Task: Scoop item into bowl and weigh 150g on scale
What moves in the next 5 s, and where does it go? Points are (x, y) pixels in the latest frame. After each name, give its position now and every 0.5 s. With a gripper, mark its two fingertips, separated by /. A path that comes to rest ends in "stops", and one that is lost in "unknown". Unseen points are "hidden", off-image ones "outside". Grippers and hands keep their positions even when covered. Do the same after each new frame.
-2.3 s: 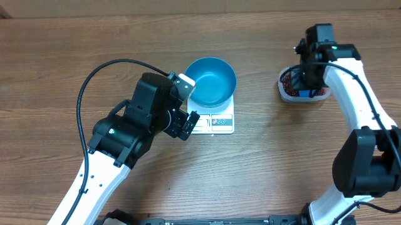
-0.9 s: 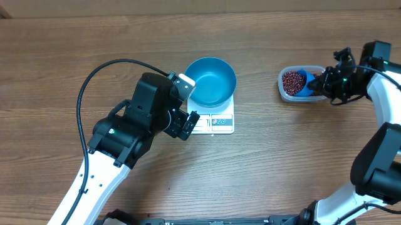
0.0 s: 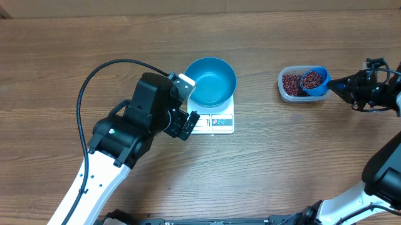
blue scoop: (320, 82) (316, 78) (313, 73) (288, 65) (256, 56) (239, 57) (232, 65) (225, 71) (221, 74) (216, 74) hidden
robot's right gripper: (328, 85)/(328, 85) (326, 82)/(326, 82) (324, 78)/(324, 78) (306, 59)/(306, 59) (265, 51)/(265, 52) (243, 60)/(243, 60) (234, 68)/(234, 68) (230, 71)/(230, 71) (226, 71)/(226, 71) (221, 74)/(221, 74) (221, 74)/(221, 74)

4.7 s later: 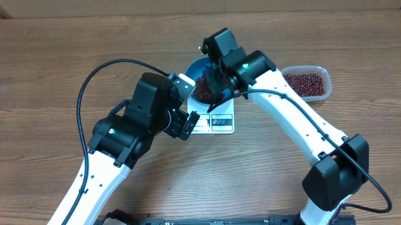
blue scoop: (214, 74) hidden hidden hidden hidden hidden hidden hidden (291, 30) (328, 39) hidden
robot's right gripper: (218, 76)/(218, 76) (222, 73)/(222, 73) (219, 75)/(219, 75) (219, 75)/(219, 75) (222, 72)/(222, 72) (218, 64)/(218, 64) (218, 63)/(218, 63) (233, 46)/(233, 46) (288, 38)/(288, 38) (322, 51)/(322, 51) (322, 55)/(322, 55)

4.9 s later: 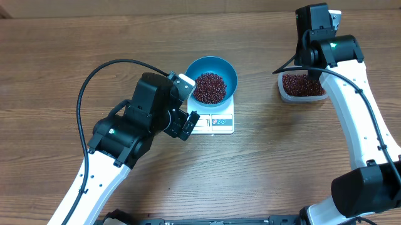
blue scoop: hidden hidden hidden hidden hidden (301, 84) (307, 83) (308, 79) (300, 72) (291, 65) (262, 56)
robot's right gripper: (322, 54)/(322, 54) (319, 65)/(319, 65) (309, 78)/(309, 78) (298, 84)/(298, 84) (289, 82)/(289, 82) (296, 79)/(296, 79) (312, 81)/(312, 81) (319, 78)/(319, 78) (312, 74)/(312, 74) (308, 68)/(308, 68) (272, 51)/(272, 51)

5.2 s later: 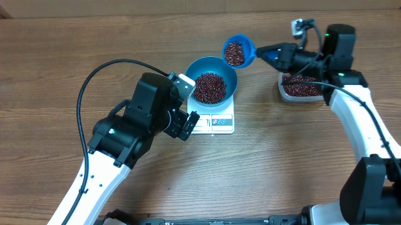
blue scoop: (246, 52) (219, 63) (212, 68) hidden hidden hidden hidden hidden (313, 67) hidden hidden
robot's right gripper: (256, 52)/(256, 52) (226, 63)/(226, 63) (214, 71)/(214, 71) (218, 68)/(218, 68) (220, 66)/(220, 66) (216, 68)/(216, 68) (219, 59)/(219, 59) (284, 41)/(284, 41) (311, 67)/(311, 67) (300, 83)/(300, 83) (290, 86)/(290, 86)

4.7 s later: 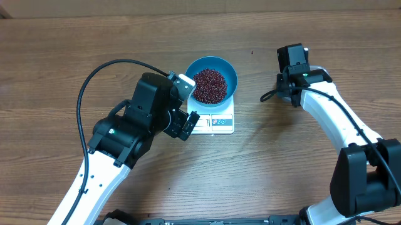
blue scoop: hidden hidden (304, 83) (311, 83) (315, 80) (307, 72) (295, 66) (265, 67) (242, 65) (244, 60) (236, 60)
robot's right gripper: (296, 85)/(296, 85) (293, 84)/(293, 84) (306, 81)/(306, 81) (317, 83)/(317, 83) (324, 85)/(324, 85) (321, 77)/(321, 77) (303, 71)/(303, 71) (260, 72)/(260, 72) (248, 68)/(248, 68) (247, 63)/(247, 63) (239, 62)/(239, 62)

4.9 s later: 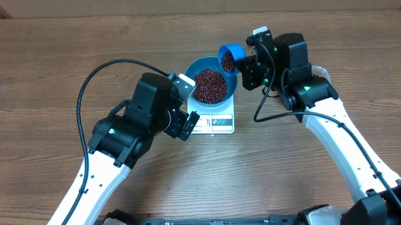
blue scoop: (236, 60) (236, 60) (236, 60) (235, 60) (235, 61) (234, 61) (234, 62) (229, 55) (269, 46) (304, 59) hidden
robot's right gripper: (239, 63)/(239, 63) (239, 62)/(239, 62) (239, 63)/(239, 63) (239, 63)/(239, 63) (237, 65)/(237, 65) (237, 65)/(237, 65) (237, 65)/(237, 65) (232, 57)/(232, 57) (275, 45)/(275, 45) (312, 61)/(312, 61) (322, 68)/(322, 68)

